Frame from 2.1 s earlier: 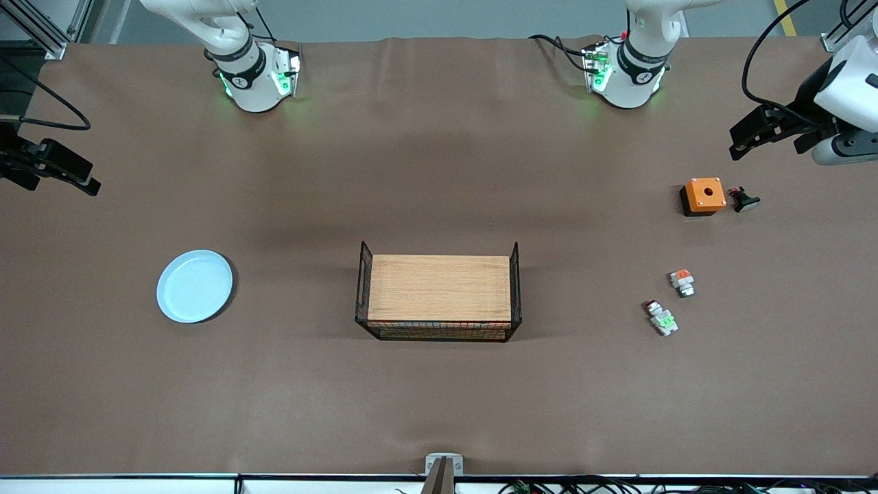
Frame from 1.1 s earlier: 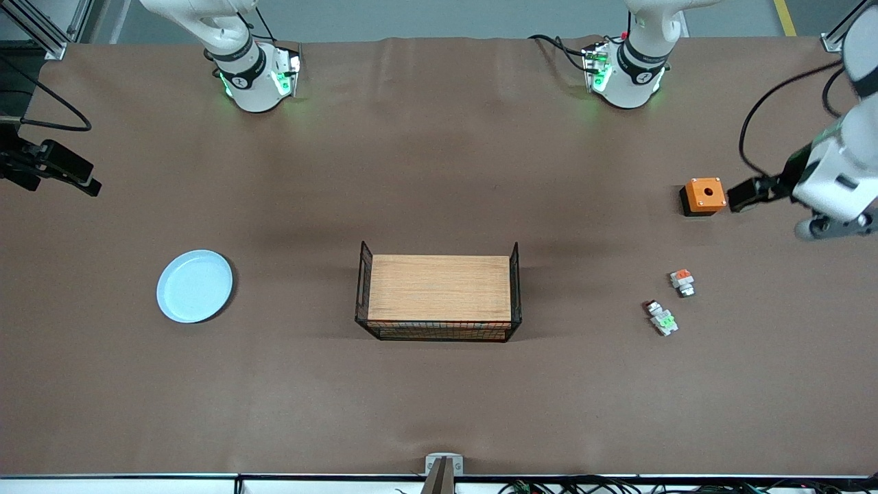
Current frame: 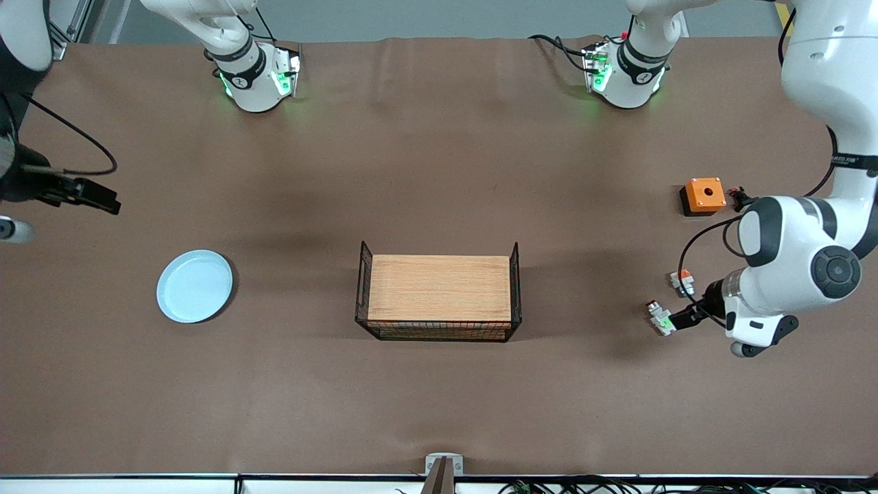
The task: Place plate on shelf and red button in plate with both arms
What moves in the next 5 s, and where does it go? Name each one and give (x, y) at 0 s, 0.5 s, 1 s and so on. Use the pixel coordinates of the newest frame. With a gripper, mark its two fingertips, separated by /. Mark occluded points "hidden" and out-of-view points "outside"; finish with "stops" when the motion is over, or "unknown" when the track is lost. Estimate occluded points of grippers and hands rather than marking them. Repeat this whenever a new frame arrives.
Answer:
light blue plate: (195, 285) (195, 285) (195, 285) (195, 285) (195, 285) (195, 285) (197, 285) (200, 276) (198, 251) (228, 220) (269, 186)
red button with green-white body: (661, 318) (661, 318) (661, 318) (663, 317) (678, 302) (692, 272) (695, 249) (686, 234) stops
robot's left gripper: (674, 319)/(705, 299) (655, 329)/(681, 310) (650, 326)/(671, 310) (652, 324)/(664, 315) (671, 311)/(685, 301) (680, 277)/(698, 267) (681, 255)/(700, 245) (667, 240)/(685, 231) stops
robot's right gripper: (62, 201)/(116, 208) (90, 241)/(135, 247) (110, 274)/(148, 279) (130, 284)/(165, 287) (137, 285)/(166, 286) (150, 284)/(170, 285) (161, 285)/(163, 285) (169, 277)/(170, 277) (165, 252)/(165, 252) (160, 211)/(161, 212) (190, 148)/(191, 149)

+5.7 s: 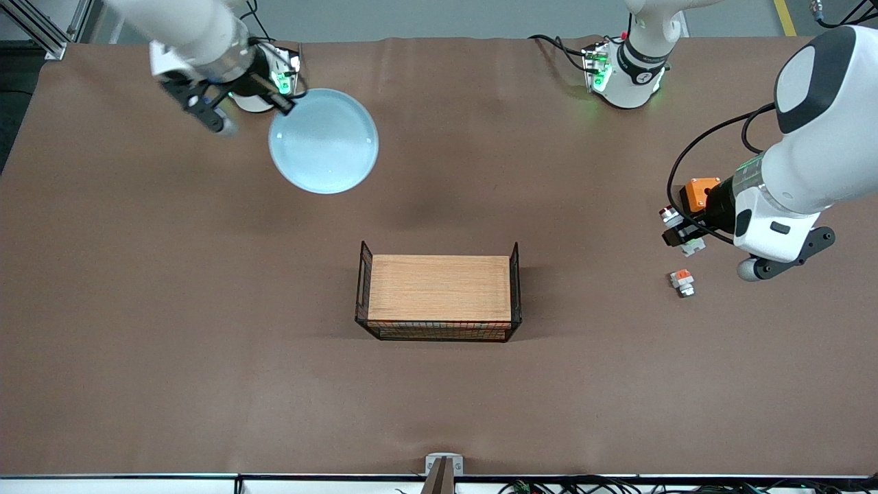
light blue plate: (324, 141) (403, 161) (439, 194) (449, 224) (447, 250) (446, 275) stops
red button with green-white body: (683, 232) (683, 232) (682, 232) (681, 234) (668, 239) (652, 245) (594, 250) (534, 255) (496, 261) (471, 266) (460, 271)
robot's left gripper: (667, 240)/(685, 230) (668, 240)/(686, 230) (666, 240)/(684, 230) (665, 241)/(684, 232) (659, 250)/(677, 241) (638, 254)/(655, 245) (588, 257)/(604, 246) (526, 265)/(538, 252) (483, 274)/(495, 261) (460, 276)/(473, 264) (449, 281)/(463, 270)
robot's right gripper: (287, 108)/(288, 109) (387, 110)/(388, 111) (441, 152)/(441, 153) (446, 178)/(446, 179) (445, 207)/(446, 208) (441, 233)/(441, 234) (441, 242)/(441, 243) (435, 237)/(438, 257) (420, 216)/(430, 255) (349, 196)/(374, 233) (250, 179)/(293, 203)

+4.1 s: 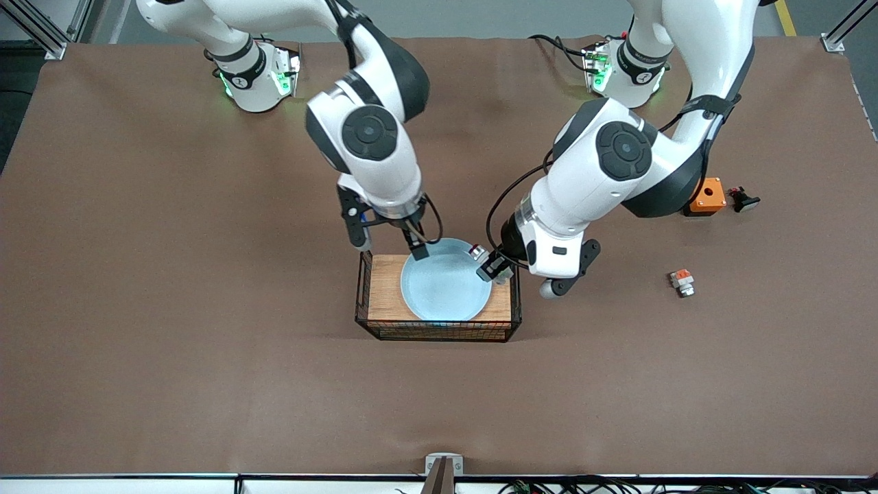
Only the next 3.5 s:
red button with green-white body: (490, 263) (464, 267) (459, 272) stops
robot's left gripper: (481, 275)/(494, 262) (455, 277)/(468, 266) (447, 283)/(465, 269) (450, 289)/(481, 264) (561, 271)/(596, 242) (697, 226)/(740, 199) (728, 201)/(780, 185) (723, 170)/(781, 166)
robot's right gripper: (407, 211)/(420, 250) (326, 190)/(356, 224) (222, 177)/(268, 196) (152, 169)/(200, 175) (99, 165)/(149, 165) (64, 159)/(116, 159) (50, 156)/(105, 155) (25, 158)/(83, 159)

